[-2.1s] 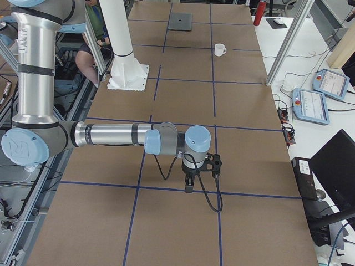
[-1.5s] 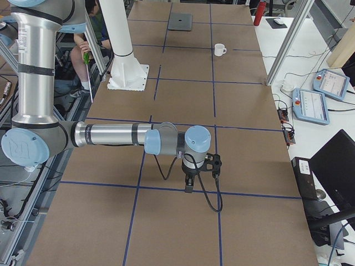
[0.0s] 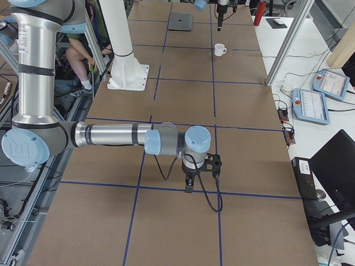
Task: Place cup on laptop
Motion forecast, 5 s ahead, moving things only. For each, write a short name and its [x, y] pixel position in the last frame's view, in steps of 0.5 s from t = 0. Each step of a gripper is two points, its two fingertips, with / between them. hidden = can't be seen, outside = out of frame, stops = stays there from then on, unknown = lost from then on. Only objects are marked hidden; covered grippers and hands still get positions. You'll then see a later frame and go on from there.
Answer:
white cup: [220, 50] [220, 50] [220, 50] [220, 50] [220, 49] [221, 48] [222, 47] [220, 35] [207, 25] [192, 16] [188, 16]
robot's left gripper: [218, 26]/[218, 32] [228, 35]/[228, 41] [228, 43]/[228, 49] [226, 48]/[225, 54] [225, 50]/[224, 55] [224, 52]/[224, 55] [227, 50]/[227, 51] [225, 36]/[226, 37] [212, 25]/[212, 26] [196, 18]/[196, 19] [188, 17]/[188, 18]

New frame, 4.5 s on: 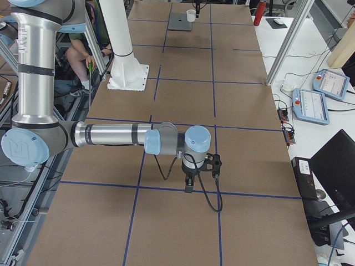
white cup: [191, 16] [188, 16] [184, 16] stops
robot's left gripper: [196, 18]/[196, 19] [188, 17]/[188, 18] [186, 18]/[186, 19] [185, 19]/[185, 19] [187, 16]/[186, 19] [191, 10]/[191, 15] outside/[198, 4] outside/[197, 1] outside stops

